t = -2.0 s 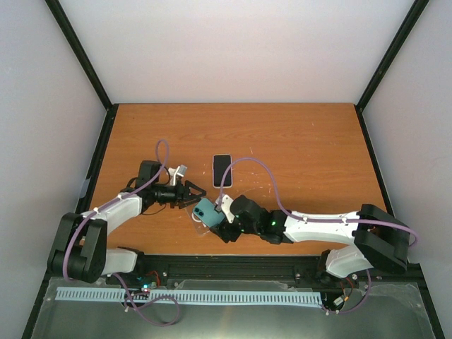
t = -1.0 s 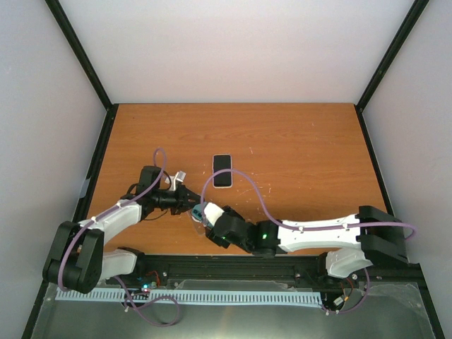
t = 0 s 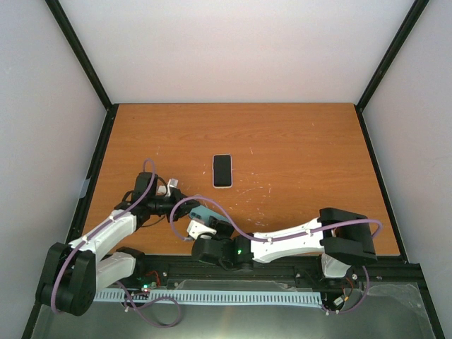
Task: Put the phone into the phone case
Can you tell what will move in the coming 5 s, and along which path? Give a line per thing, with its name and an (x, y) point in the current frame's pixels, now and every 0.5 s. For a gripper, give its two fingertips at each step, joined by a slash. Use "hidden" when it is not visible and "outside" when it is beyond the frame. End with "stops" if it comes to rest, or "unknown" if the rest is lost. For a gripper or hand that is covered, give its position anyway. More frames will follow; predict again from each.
teal phone: (210, 218) (213, 213) (223, 204) (226, 207) (220, 211) (213, 211) (207, 209) (206, 210) (206, 211) stops
robot's left gripper: (199, 205)/(199, 204) (189, 204)/(199, 188) (173, 202)/(187, 189) (185, 203)/(197, 193) (190, 202)/(201, 191) (189, 211)/(199, 201) (192, 211)/(200, 203) (192, 206)/(201, 198) (194, 208)/(201, 201) (195, 209)/(201, 203) (197, 213)/(201, 208)
robot's right gripper: (207, 224)/(211, 217) (213, 219)/(214, 218) (228, 202)/(229, 202) (229, 202)/(230, 202) (221, 207)/(222, 207) (213, 207)/(214, 208) (208, 206)/(209, 206) (205, 209)/(206, 209) (209, 209)/(215, 210) (211, 208)/(223, 209) (206, 210)/(217, 213)

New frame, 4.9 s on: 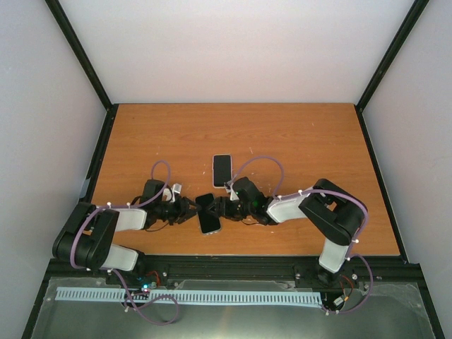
teal phone: (208, 213) (207, 215) (205, 214) (206, 214) (208, 215) (208, 215) (209, 208) (210, 201) stops
clear phone case with white ring: (208, 214) (207, 215) (205, 215) (206, 215) (208, 215) (208, 215) (209, 209) (210, 201) stops
robot's left gripper: (197, 213)/(201, 208) (197, 214)/(201, 208) (197, 217)/(203, 210) (197, 218)/(203, 211) (197, 219)/(203, 212) (198, 219)/(204, 211) (199, 210)/(205, 203) (205, 203)/(205, 202) stops
robot's right gripper: (205, 210)/(217, 213) (206, 208)/(216, 214) (201, 204)/(208, 210) (206, 210)/(210, 212) (209, 210)/(212, 211) (212, 212)/(214, 213) (217, 202)/(219, 202) (215, 198)/(217, 199) (218, 204)/(221, 205) (219, 208)/(219, 208) (217, 210)/(219, 211)

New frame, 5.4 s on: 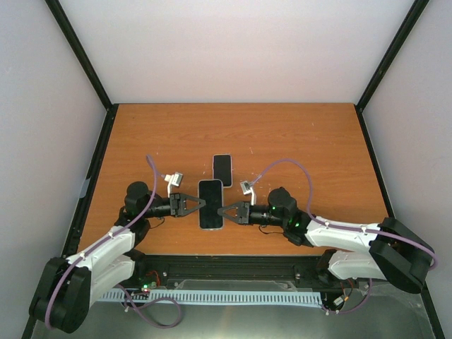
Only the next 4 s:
teal phone: (210, 205) (211, 210) (211, 214) (214, 211) (209, 200) (202, 193) (201, 198) stops
clear phone case with white ring: (210, 205) (211, 210) (211, 214) (214, 211) (209, 201) (202, 193) (201, 198) stops
robot's left gripper: (205, 203)/(205, 202) (206, 206)/(206, 206) (206, 211)/(205, 212) (208, 208)/(208, 208) (203, 199)/(204, 198) (197, 193)/(198, 192) (190, 198)/(199, 190) (174, 174)/(191, 165) (168, 156)/(184, 156)
robot's right gripper: (218, 212)/(219, 212) (220, 200)/(226, 200) (216, 192)/(222, 191) (223, 189)/(225, 190) (230, 188)/(247, 188) (243, 191)/(262, 193) (254, 190)/(277, 194) (271, 179)/(296, 186) (288, 169)/(312, 175)

